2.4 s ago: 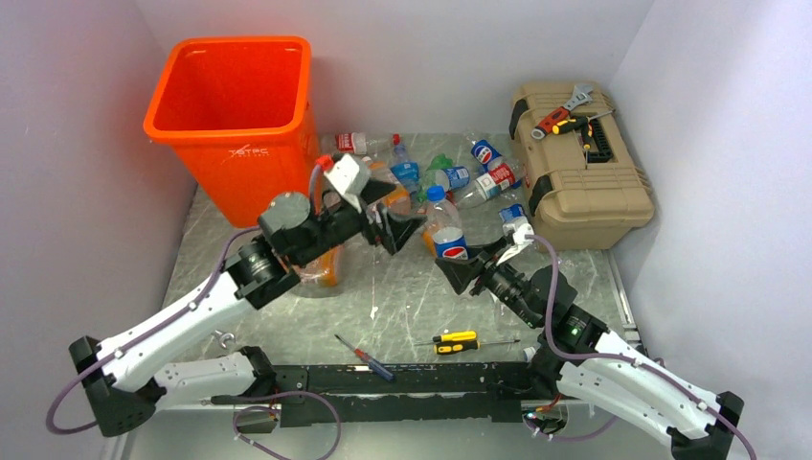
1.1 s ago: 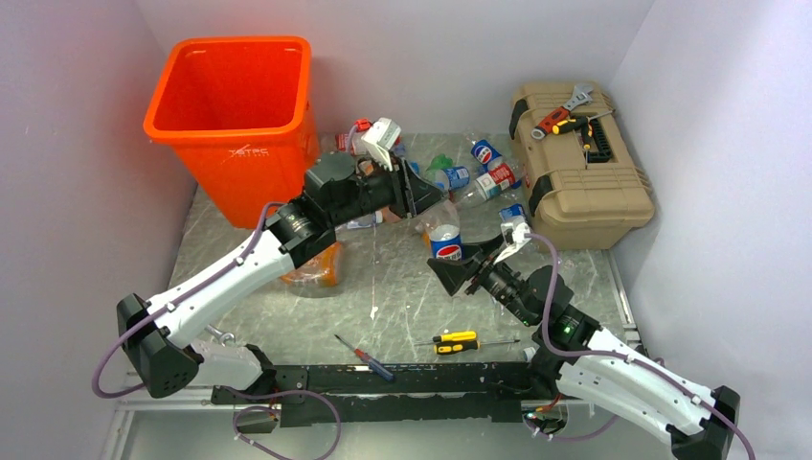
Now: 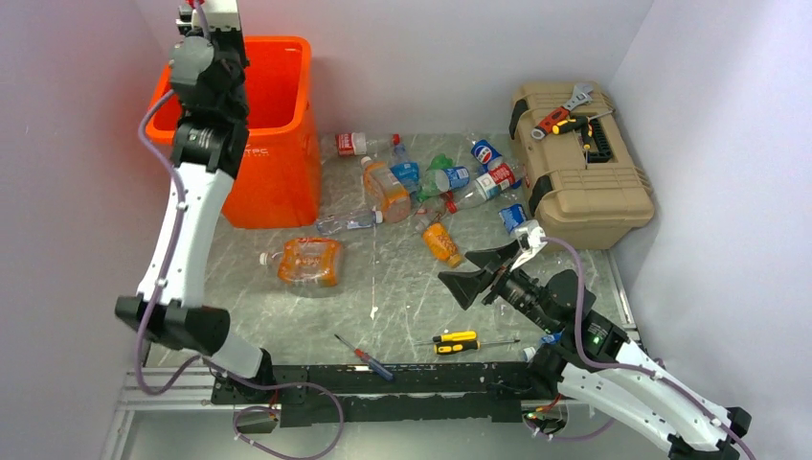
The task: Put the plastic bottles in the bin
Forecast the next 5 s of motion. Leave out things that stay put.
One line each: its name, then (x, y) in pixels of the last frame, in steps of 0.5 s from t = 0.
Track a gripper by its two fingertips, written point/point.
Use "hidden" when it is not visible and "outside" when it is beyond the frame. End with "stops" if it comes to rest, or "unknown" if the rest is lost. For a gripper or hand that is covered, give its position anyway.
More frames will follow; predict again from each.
small orange juice bottle: (441, 244) (441, 244) (441, 244) (441, 244) (427, 255) (412, 266) (400, 280) (402, 309) (401, 318) (400, 321) (401, 286)
robot's left gripper: (203, 16)/(220, 16) (227, 27)/(283, 26) (321, 146)/(366, 169) (313, 234)/(350, 252) (319, 236)/(355, 253) (319, 236)/(355, 252) (356, 251)/(378, 285) (393, 290)/(394, 328) (394, 308)/(391, 333) (394, 315)/(391, 335) (398, 289)/(397, 315)
robot's right gripper: (439, 271)/(465, 253) (436, 272)/(462, 253) (429, 263)/(463, 255) (447, 254)/(480, 256) (430, 246)/(461, 243) (430, 257)/(448, 253) (402, 298)/(413, 282) (408, 327)/(415, 308) (407, 335)/(412, 315) (407, 338)/(411, 318) (410, 308)/(426, 269)

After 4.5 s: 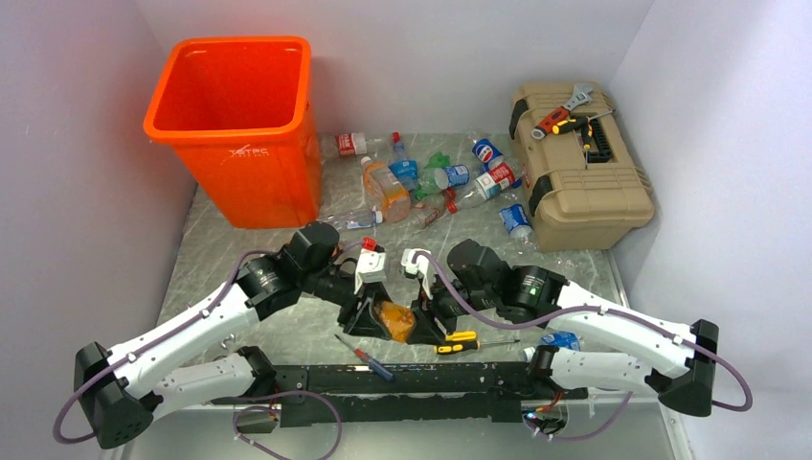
small orange juice bottle: (400, 321) (402, 282) (401, 244) (400, 231) (401, 236) (413, 266) (411, 287) (409, 285) (381, 239) (299, 116) hidden
robot's left gripper: (395, 315)/(391, 336) (397, 282)/(398, 308) (393, 234)/(397, 254) (392, 236)/(392, 256) (393, 235)/(393, 262) (334, 182)/(359, 218) (397, 241)/(415, 266) (403, 254)/(416, 275) (399, 247)/(407, 257) (262, 66)/(287, 74) (229, 41)/(249, 42)
robot's right gripper: (407, 338)/(411, 318) (416, 301)/(433, 262) (410, 269)/(426, 239) (402, 245)/(410, 221) (395, 240)/(401, 223) (404, 273)/(419, 252) (404, 292)/(417, 270) (400, 291)/(413, 268) (399, 296)/(420, 262) (429, 279)/(456, 252) (421, 281)/(449, 256)

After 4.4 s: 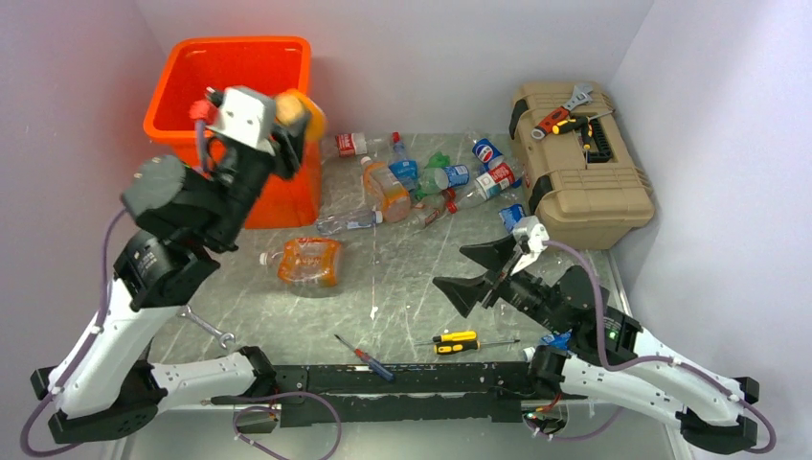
large orange-label bottle with white cap: (386, 189) (386, 189) (386, 189) (386, 189) (386, 189) (386, 189) (386, 189) (385, 190) (393, 195) (407, 220) (418, 249)
robot's left gripper: (290, 100)/(312, 109) (219, 33)/(241, 34) (246, 50)/(293, 53) (298, 100)/(347, 119) (310, 242)/(346, 260) (310, 244)/(345, 261) (310, 247)/(345, 264) (312, 248)/(347, 264) (303, 244)/(340, 259) (331, 212)/(361, 234) (394, 195)/(412, 217)
robot's right gripper: (433, 276)/(459, 248) (421, 282)/(448, 257) (425, 279)/(454, 256) (422, 265)/(458, 251) (413, 227)/(449, 222) (374, 202)/(407, 190) (378, 193)/(408, 180) (380, 204)/(401, 194) (387, 192)/(410, 182) (409, 252)/(427, 231) (420, 275)/(430, 252)

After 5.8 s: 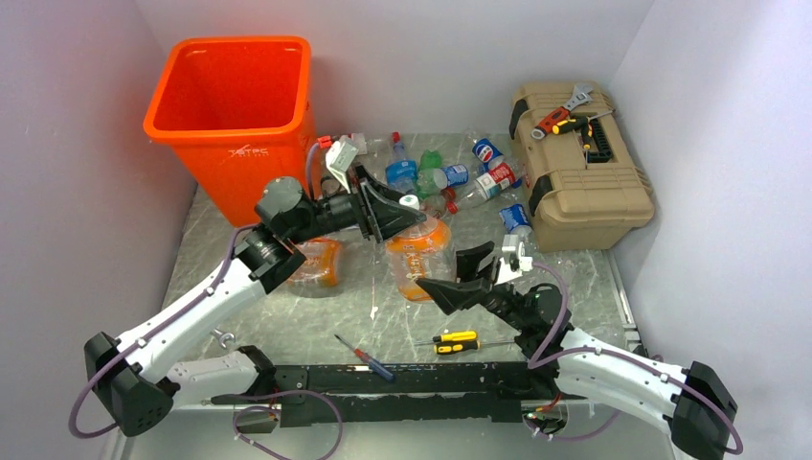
large orange-label bottle with white cap: (419, 252) (409, 251) (364, 216) (305, 126) hidden hidden hidden hidden hidden hidden hidden
robot's left gripper: (419, 202)/(425, 214) (417, 207)/(421, 215) (369, 173)/(378, 184) (283, 80)/(301, 87) (195, 10)/(215, 10) (201, 48)/(216, 46) (191, 79)/(235, 76) (292, 41)/(345, 57) (359, 229)/(389, 256) (349, 200)/(384, 207) (343, 213)/(381, 219)
robot's right gripper: (418, 278)/(427, 254) (408, 278)/(425, 247) (429, 265)/(454, 241) (433, 265)/(460, 246) (433, 270)/(459, 252) (435, 277)/(461, 259) (435, 276)/(461, 259) (440, 267)/(471, 256) (446, 252)/(481, 256) (447, 248)/(483, 254) (435, 214)/(465, 227)

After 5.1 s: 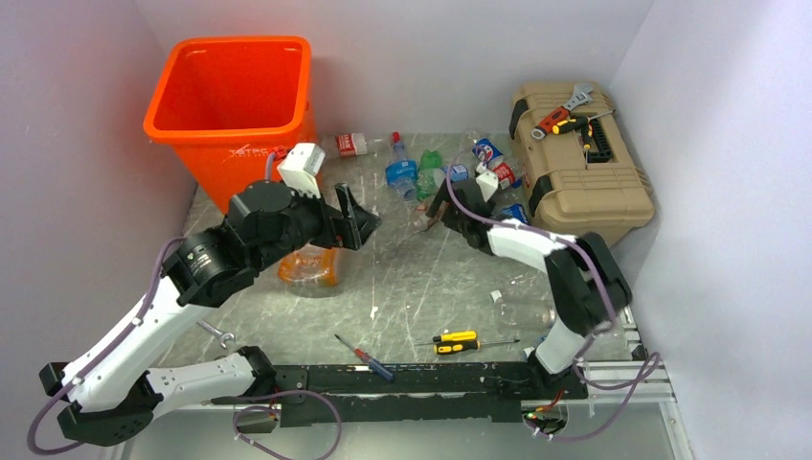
small clear bottle with wide red cap: (431, 211) (431, 211) (441, 230) (448, 266) (443, 278) (420, 270) (422, 272) (420, 273) (410, 278) (403, 281) (399, 282)
red-label water bottle with red cap: (488, 186) (491, 186) (494, 189) (485, 196) (475, 198) stops
robot's left gripper: (341, 213)/(379, 219) (332, 214)/(367, 220) (335, 215)/(368, 221) (330, 242)/(368, 247) (343, 247)/(376, 259) (342, 244)/(372, 260) (376, 232)/(396, 255) (402, 240)/(417, 261) (403, 250)/(415, 270) (405, 259)/(411, 269) (407, 263)/(412, 272)
robot's right gripper: (431, 207)/(460, 221) (416, 200)/(440, 216) (425, 217)/(443, 229) (427, 269)/(450, 273) (432, 280)/(457, 282) (408, 289)/(426, 277) (407, 293)/(424, 277) (402, 294)/(419, 278) (394, 302)/(411, 285) (387, 304)/(404, 285) (382, 304)/(399, 284)

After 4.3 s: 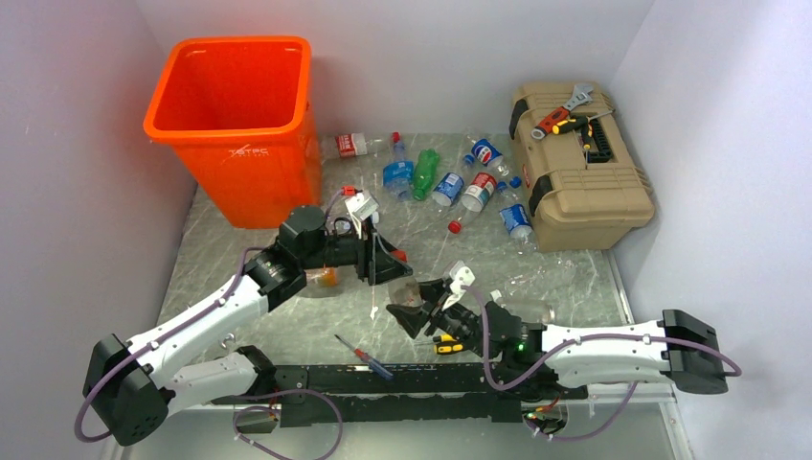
small clear bottle with wide red cap: (403, 281) (400, 281) (397, 282) (379, 240) (302, 135) hidden hidden hidden hidden hidden hidden
robot's left gripper: (405, 258)/(412, 270) (406, 260)/(413, 275) (407, 264)/(412, 273) (386, 242)/(395, 254) (273, 60)/(296, 62) (178, 57)/(199, 51) (181, 86)/(209, 82) (215, 59)/(268, 57) (337, 197)/(371, 221) (340, 241)/(371, 259) (341, 244)/(373, 260)
robot's right gripper: (388, 304)/(404, 285) (383, 303)/(399, 284) (377, 307)/(402, 280) (392, 302)/(421, 272) (399, 292)/(432, 269) (398, 302)/(429, 280) (406, 303)/(437, 281) (413, 302)/(446, 280) (438, 251)/(477, 247) (496, 253)/(529, 274) (532, 261)/(554, 292)

